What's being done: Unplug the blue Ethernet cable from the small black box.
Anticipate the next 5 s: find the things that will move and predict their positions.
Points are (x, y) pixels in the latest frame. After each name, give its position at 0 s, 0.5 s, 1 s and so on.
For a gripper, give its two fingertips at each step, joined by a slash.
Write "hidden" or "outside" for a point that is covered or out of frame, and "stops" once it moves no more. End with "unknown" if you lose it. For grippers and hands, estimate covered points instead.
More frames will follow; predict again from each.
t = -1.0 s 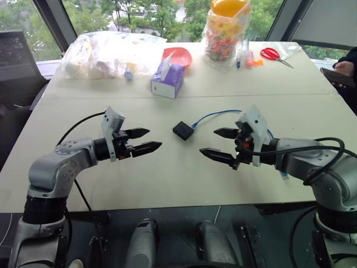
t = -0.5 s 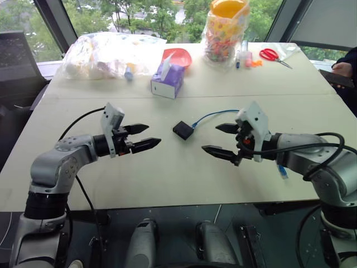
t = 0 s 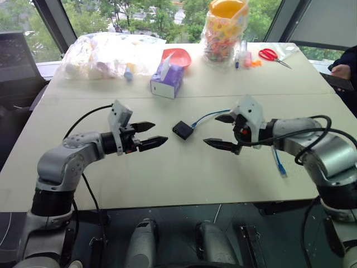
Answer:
small black box: (183, 131) (182, 131) (181, 131) (176, 131) (173, 127) (173, 130) (169, 126) (168, 119) (162, 124) (158, 129) (160, 128)
blue Ethernet cable: (254, 122) hidden hidden hidden hidden (243, 126) (241, 126) (240, 126) (244, 134) (242, 137) (242, 137)
left gripper: (156, 125)/(168, 138) (149, 126)/(164, 139) (143, 128)/(159, 140) (139, 127)/(156, 140) (138, 127)/(155, 140) (147, 118)/(160, 130) (159, 117)/(169, 127) (171, 119)/(178, 126) (166, 125)/(171, 131) (163, 130)/(168, 137) (164, 128)/(169, 136)
right gripper: (214, 118)/(202, 140) (203, 121)/(198, 139) (193, 123)/(193, 138) (182, 124)/(186, 136) (180, 127)/(180, 131) (183, 129)/(183, 132) (179, 125)/(180, 128) (179, 119)/(180, 123) (183, 113)/(181, 141) (182, 122)/(177, 142) (176, 127)/(172, 140)

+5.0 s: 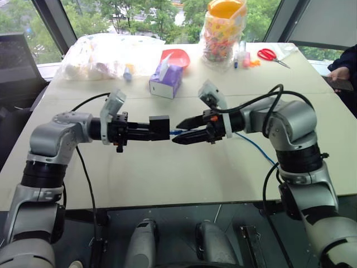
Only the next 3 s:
small black box: (160, 128) (161, 127) (160, 130) (157, 131) (160, 132) (172, 126) (184, 121)
blue Ethernet cable: (242, 137) (243, 137) (242, 141) (244, 139) (256, 126) stops
left gripper: (164, 128)/(169, 136) (166, 128)/(170, 136) (164, 130)/(170, 138) (162, 132)/(167, 140) (163, 132)/(168, 139) (172, 127)/(177, 133) (182, 122)/(187, 127)
right gripper: (176, 127)/(172, 140) (173, 128)/(168, 141) (175, 132)/(171, 138) (180, 128)/(177, 133) (200, 106)/(197, 109) (216, 110)/(206, 115) (232, 114)/(214, 122)

